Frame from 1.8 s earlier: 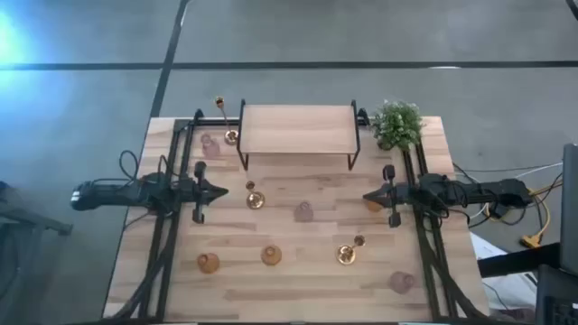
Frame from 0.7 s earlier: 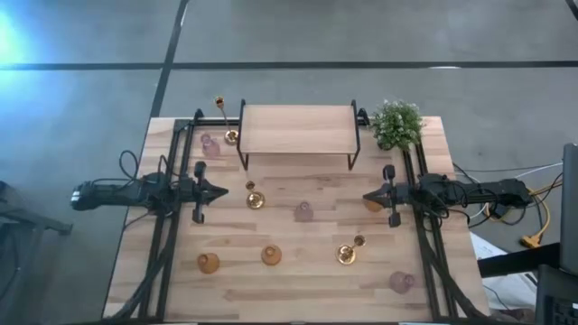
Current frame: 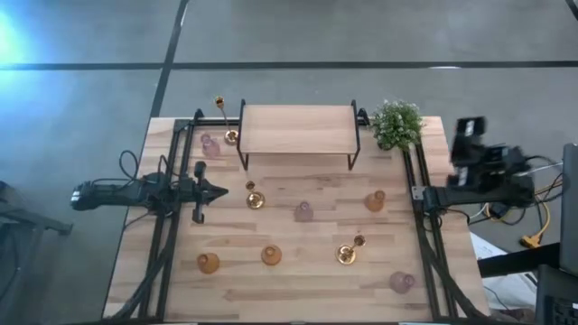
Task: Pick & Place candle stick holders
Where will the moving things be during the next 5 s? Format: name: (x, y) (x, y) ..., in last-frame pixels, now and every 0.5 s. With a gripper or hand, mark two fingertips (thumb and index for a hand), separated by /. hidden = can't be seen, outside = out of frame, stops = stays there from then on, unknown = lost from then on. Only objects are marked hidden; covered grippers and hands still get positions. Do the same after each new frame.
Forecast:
robot's left gripper: (229, 192)/(229, 193) (229, 187)/(229, 188) (208, 169)/(208, 170) (187, 156)/(187, 157) (191, 137)/(192, 138) (211, 121)/(212, 122) (211, 123)/(221, 130) (212, 127)/(222, 132) (208, 119)/(218, 123) (206, 123)/(215, 129) (205, 145)/(210, 155)
robot's right gripper: (461, 131)/(461, 131) (464, 101)/(464, 101) (401, 109)/(401, 109) (349, 141)/(349, 141) (360, 142)/(360, 142) (369, 133)/(369, 133) (374, 141)/(374, 141) (384, 137)/(384, 137) stops

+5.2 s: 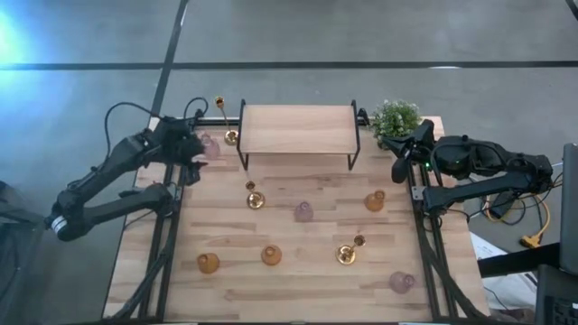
robot's left gripper: (204, 152)/(207, 163) (203, 149)/(205, 160) (206, 143)/(210, 152) (206, 140)/(211, 149) (206, 139)/(211, 148) (206, 132)/(212, 141) (205, 133)/(210, 142) (206, 138)/(211, 147) (207, 149)/(212, 158) (209, 153)/(215, 160) (211, 155)/(213, 157)

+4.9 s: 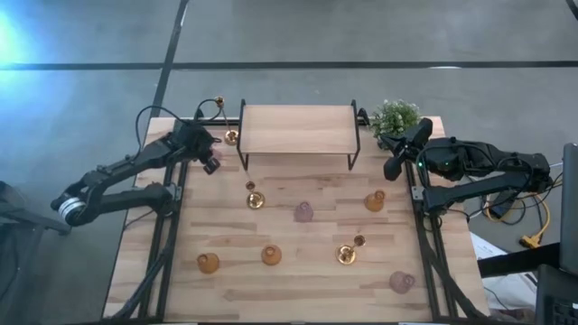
pink glass candle holder: (213, 152) (213, 153) (212, 156) (211, 158) (211, 154) (214, 145) (218, 136) (246, 111) (258, 102) stops
robot's left gripper: (211, 155)/(213, 158) (211, 156)/(213, 157) (210, 152)/(211, 154) (207, 155)/(208, 156) (211, 157)/(211, 158) (206, 159)/(207, 160) (211, 125)/(211, 126) (246, 94)/(247, 96) (253, 92)/(254, 94) (255, 93)/(255, 94) (253, 98)/(253, 99)

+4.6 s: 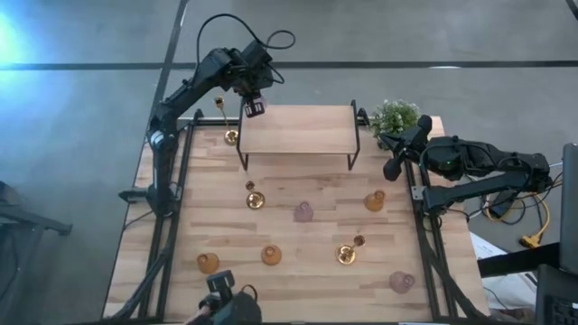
human hand: (213, 317)/(207, 308) (213, 317)/(207, 307) (214, 316)/(207, 306) (214, 316)/(208, 305) (212, 315)/(205, 303) (213, 312)/(202, 302) (210, 313)/(199, 304) (201, 320)/(192, 312) outside outside outside
robot's left gripper: (254, 92)/(254, 93) (253, 99)/(253, 100) (253, 99)/(253, 101) (254, 102)/(255, 106) (253, 101)/(255, 107) (249, 98)/(253, 112) (249, 94)/(254, 108) (247, 86)/(254, 101) (233, 96)/(235, 110) (219, 144)/(220, 152) (205, 194)/(207, 199)

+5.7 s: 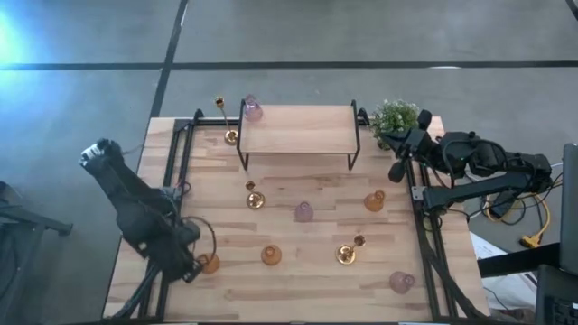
amber glass candle holder: (209, 263) (209, 263) (209, 263) (209, 263) (209, 263) (209, 263) (209, 262) (210, 261) (211, 258) (214, 255) (217, 255)
robot's left gripper: (183, 264)/(186, 268) (184, 276)/(186, 280) (195, 276)/(198, 280) (197, 273)/(202, 280) (199, 261)/(210, 275) (205, 255)/(217, 268) (207, 254)/(219, 266) (208, 251)/(220, 263) (212, 250)/(220, 258) (219, 245)/(225, 251) (219, 248)/(226, 258)
robot's right gripper: (378, 135)/(379, 134) (378, 135)/(378, 134) (378, 135)/(378, 134) (377, 135)/(377, 135) (380, 134)/(380, 134) (390, 144)/(391, 144) (387, 154)/(387, 154) (394, 148)/(395, 148) stops

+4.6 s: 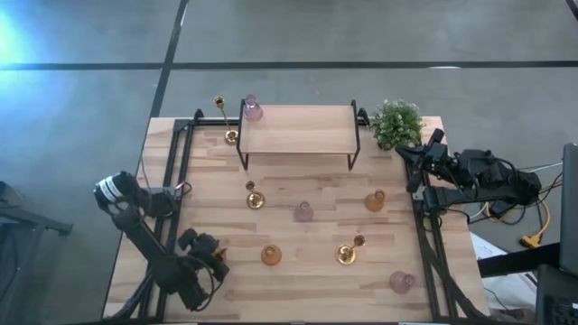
amber glass candle holder: (215, 255) (218, 255) (221, 255) (224, 255) (228, 252) (233, 248) (236, 245) (236, 243) (237, 241) (238, 239) (248, 220)
robot's left gripper: (220, 243)/(227, 251) (217, 251)/(224, 261) (211, 256)/(218, 266) (220, 251)/(226, 259) (228, 244)/(233, 251) (230, 242)/(236, 251) (231, 240)/(239, 250) (233, 235)/(241, 246) (235, 235)/(241, 242) (237, 232)/(241, 238) (246, 214)/(252, 221)

